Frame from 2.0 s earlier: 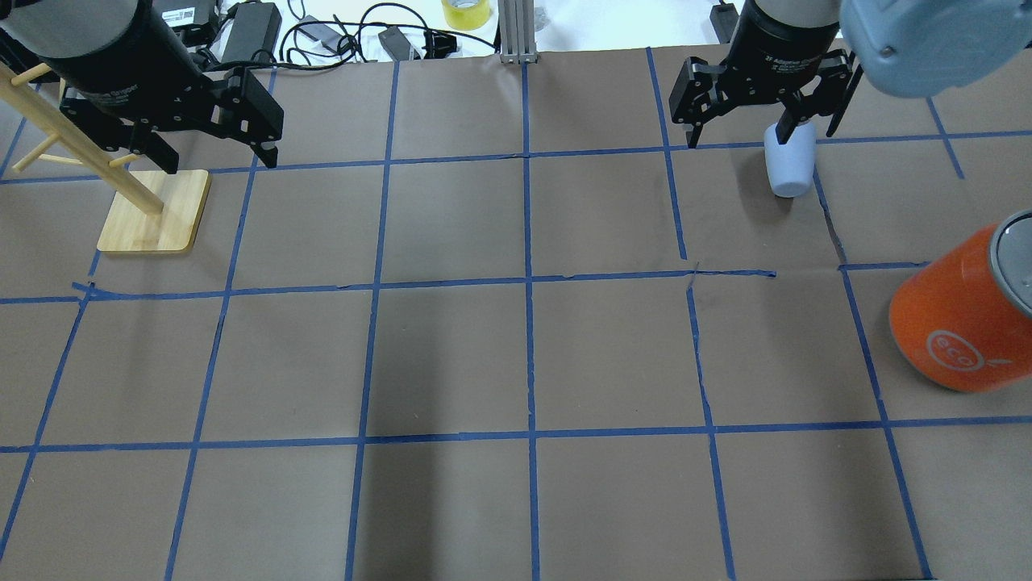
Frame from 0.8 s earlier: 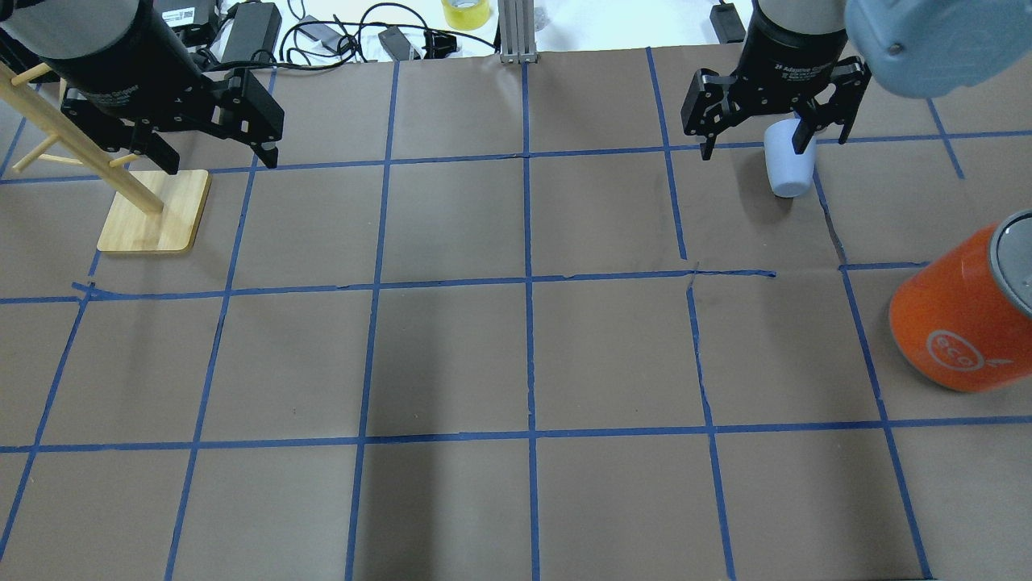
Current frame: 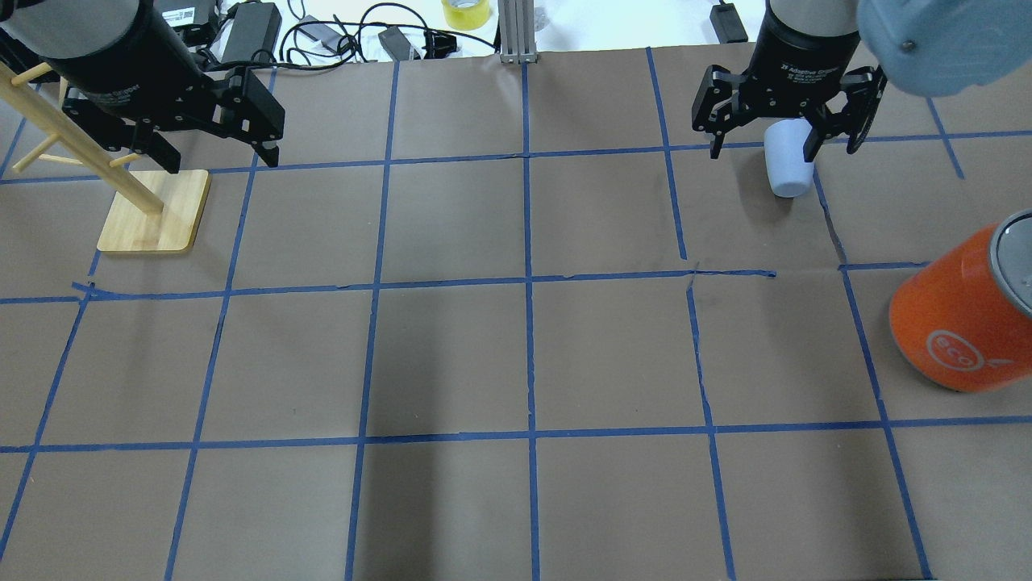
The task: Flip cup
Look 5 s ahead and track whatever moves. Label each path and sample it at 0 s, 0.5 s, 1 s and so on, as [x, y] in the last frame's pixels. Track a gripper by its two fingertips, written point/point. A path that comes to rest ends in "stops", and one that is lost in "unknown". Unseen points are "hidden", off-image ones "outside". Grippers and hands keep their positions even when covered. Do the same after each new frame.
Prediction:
light blue cup: [790, 158] [790, 158] [790, 158] [790, 158] [790, 158] [790, 158] [790, 158] [771, 146] [673, 136] [566, 162] [509, 195]
robot's right gripper: [717, 152]/[802, 155] [732, 128]/[812, 136] [759, 133]/[826, 141] [759, 140]/[818, 148] [771, 150]/[829, 156] [766, 154]/[821, 161] [768, 149]/[819, 155] [761, 132]/[808, 133] [648, 137]/[689, 116] [544, 188]/[563, 148] [501, 220]/[499, 177]

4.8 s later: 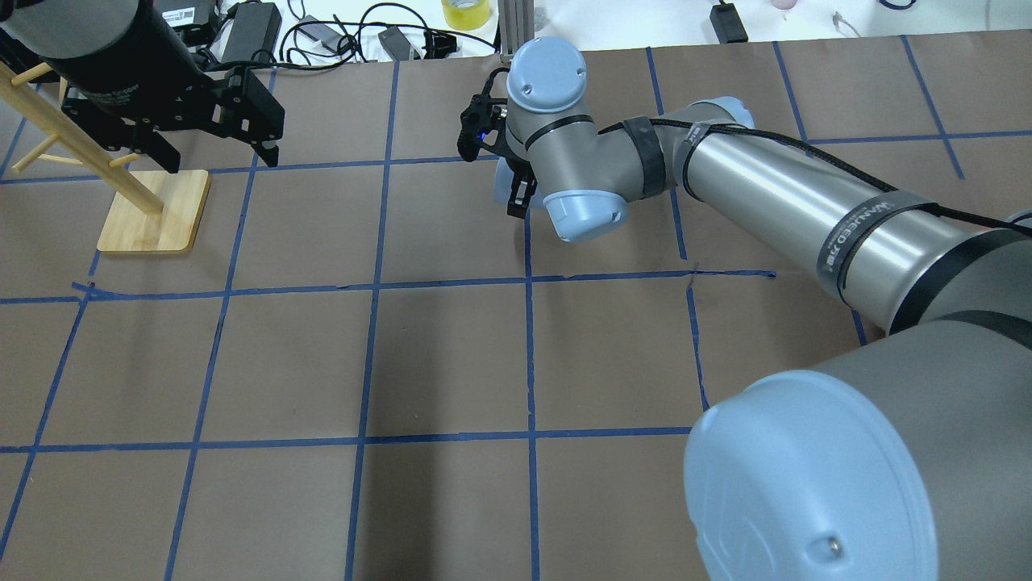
light blue cup: [521, 181] [497, 209] [482, 230] [481, 236] [475, 241] stops
robot's left gripper: [181, 166]/[271, 158] [182, 166]/[271, 158] [182, 167]/[272, 159] [182, 168]/[271, 160] [183, 168]/[272, 160] [182, 173]/[272, 167] [217, 196]/[293, 185] [329, 209]/[381, 189] [395, 228]/[433, 203] [422, 245]/[452, 216] [425, 256]/[452, 226]
robot's right gripper: [514, 210]/[522, 167] [486, 230]/[480, 187] [484, 255]/[477, 212] [480, 257]/[473, 214] [482, 257]/[474, 206] [511, 213]/[526, 161] [631, 159]/[686, 132] [729, 149]/[804, 146] [762, 134]/[845, 132] stops

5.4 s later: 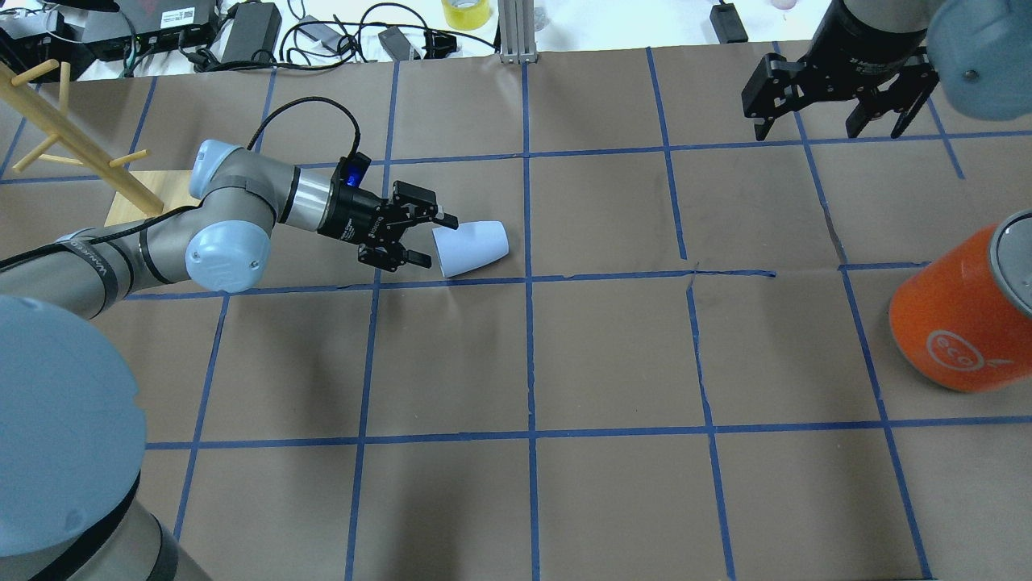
light blue cup: [471, 247] [471, 247] [473, 243] [467, 222] [447, 203] [362, 195] [288, 197] stops
robot's left gripper: [433, 261]/[458, 225] [449, 251]/[468, 212] [467, 237]/[480, 212] [474, 215]/[475, 213] [450, 183]/[451, 181] [368, 186]/[371, 185] [304, 194]/[307, 193] [307, 201]/[311, 201] [289, 197]/[326, 197] [295, 177]/[353, 178] [270, 161]/[344, 162]
robot's right gripper: [762, 132]/[846, 130] [761, 136]/[844, 134] [760, 140]/[843, 138] [753, 144]/[837, 142] [741, 157]/[827, 152] [745, 161]/[831, 155] [743, 164]/[830, 158] stops

